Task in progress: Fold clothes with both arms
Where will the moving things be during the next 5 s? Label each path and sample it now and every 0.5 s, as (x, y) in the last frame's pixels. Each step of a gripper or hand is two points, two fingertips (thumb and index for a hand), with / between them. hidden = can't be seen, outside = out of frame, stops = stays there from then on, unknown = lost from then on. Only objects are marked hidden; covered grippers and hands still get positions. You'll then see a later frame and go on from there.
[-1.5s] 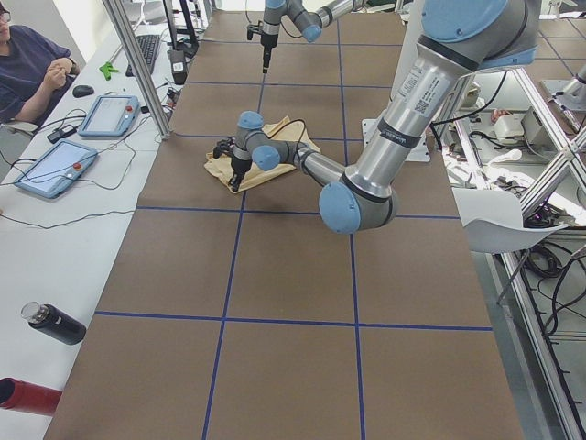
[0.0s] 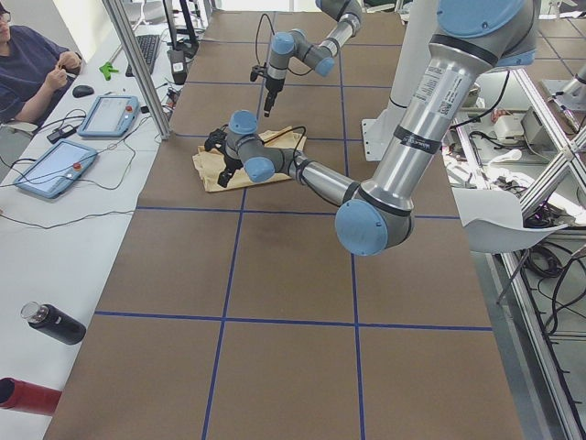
pale yellow shirt: (250, 159) (250, 159) (250, 159) (250, 159) (250, 159) (251, 159) (254, 156) (264, 150) (275, 143) stops
robot's right gripper: (267, 118)/(272, 107) (270, 129)/(273, 121) (268, 133)/(270, 127) (270, 136)/(272, 130) (271, 135)/(272, 132) (271, 134)/(271, 133) (281, 124)/(281, 124) (302, 113)/(302, 113) (300, 117)/(301, 110) (293, 127)/(293, 116) (292, 128)/(292, 123)

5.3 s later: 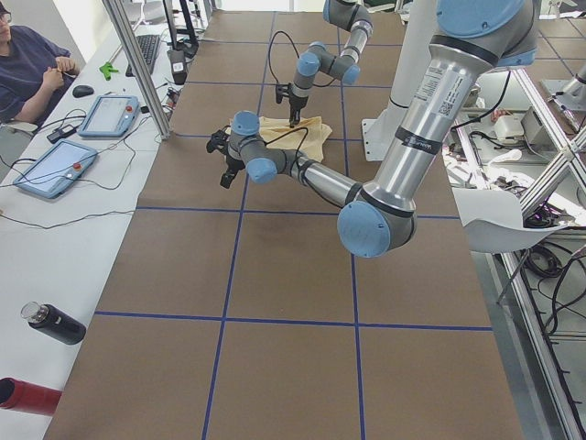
robot's left gripper: (227, 187)/(239, 170) (227, 187)/(240, 170) (228, 187)/(240, 170) (228, 187)/(240, 171) (229, 187)/(241, 170) (230, 186)/(242, 169) (250, 172)/(258, 154) (298, 161)/(301, 142) (311, 165)/(313, 148) (313, 165)/(314, 152) (315, 166)/(316, 154)
robot's right gripper: (292, 128)/(292, 123) (291, 130)/(291, 125) (291, 132)/(290, 128) (292, 127)/(292, 127) (294, 117)/(294, 117) (293, 116)/(293, 110) (291, 114)/(291, 102) (298, 102)/(297, 92) stops

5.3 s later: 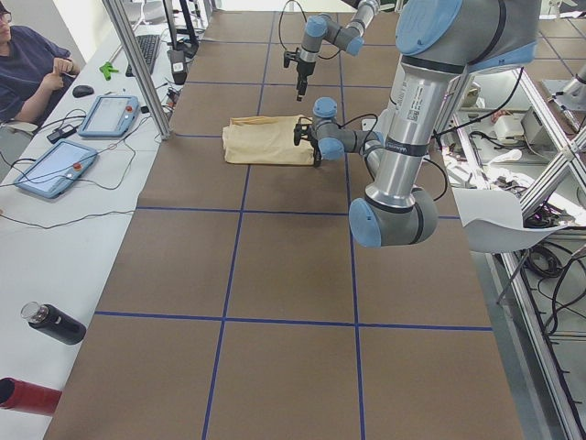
human hand on the left: (55, 72)/(62, 77) (56, 71)/(63, 76) (57, 65)/(62, 70) (58, 63)/(64, 67) (60, 63)/(67, 66) (59, 63)/(66, 67) (57, 64)/(63, 69) stops
human hand on the right: (57, 63)/(54, 71) (59, 61)/(57, 70) (63, 56)/(59, 64) (65, 59)/(63, 66) (68, 63)/(67, 70) (67, 62)/(65, 69) (64, 59)/(61, 67) (62, 58)/(58, 66) (61, 59)/(58, 68) (59, 60)/(54, 68) (56, 61)/(49, 67)
robot's left gripper: (316, 165)/(317, 154) (317, 159)/(317, 157) (317, 158)/(317, 157) (317, 158)/(317, 158) (316, 158)/(316, 158) (316, 158)/(316, 157) (316, 158)/(316, 157) (316, 156)/(316, 156) (316, 156)/(316, 156) (317, 156)/(317, 155) (324, 140)/(324, 140)
robot's right gripper: (299, 102)/(299, 91) (299, 102)/(299, 91) (304, 107)/(307, 97) (309, 120)/(318, 113) (312, 126)/(322, 119) (315, 127)/(325, 121) (317, 128)/(326, 123) (319, 131)/(326, 126) (321, 130)/(324, 129) (321, 128)/(322, 128) (325, 120)/(325, 119)

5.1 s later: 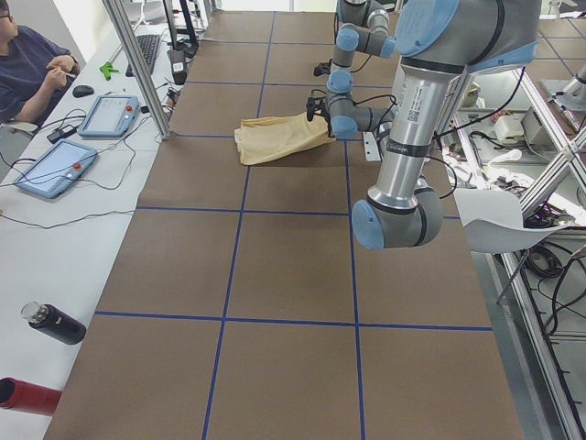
pale yellow shirt: (286, 137) (294, 139) (303, 142) (305, 144) (301, 146) (297, 147) (293, 149) (289, 150) stops
robot's left gripper: (332, 132)/(332, 132) (355, 116)/(355, 115) (341, 134)/(341, 133) (323, 137)/(323, 136) (304, 142)/(304, 142) (290, 150)/(290, 150) (279, 152)/(279, 151) (272, 148)/(272, 148) (263, 151)/(264, 150) (255, 155)/(259, 139) (259, 162)/(267, 145)
robot's right gripper: (331, 115)/(331, 114) (349, 98)/(349, 98) (329, 108)/(329, 108) (304, 113)/(305, 112) (293, 119)/(293, 118) (285, 126)/(285, 126) (283, 126)/(284, 126) (281, 124)/(282, 124) (277, 123)/(280, 121) (267, 116)/(277, 108) (263, 95)/(272, 85)

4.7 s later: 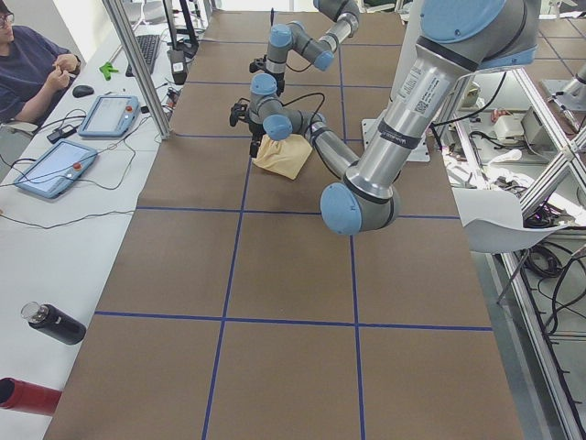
robot's left gripper: (255, 158)/(261, 141) (264, 166)/(273, 149) (250, 191)/(266, 175) (246, 243)/(263, 222) (270, 300)/(284, 270) (290, 314)/(301, 281) (283, 305)/(295, 274) (284, 303)/(293, 272) stops
robot's right gripper: (264, 110)/(275, 102) (264, 76)/(270, 65) (265, 44)/(267, 33) (281, 18)/(280, 8) (295, 14)/(293, 5) (295, 15)/(294, 6) (297, 15)/(296, 7) (297, 15)/(297, 7) stops

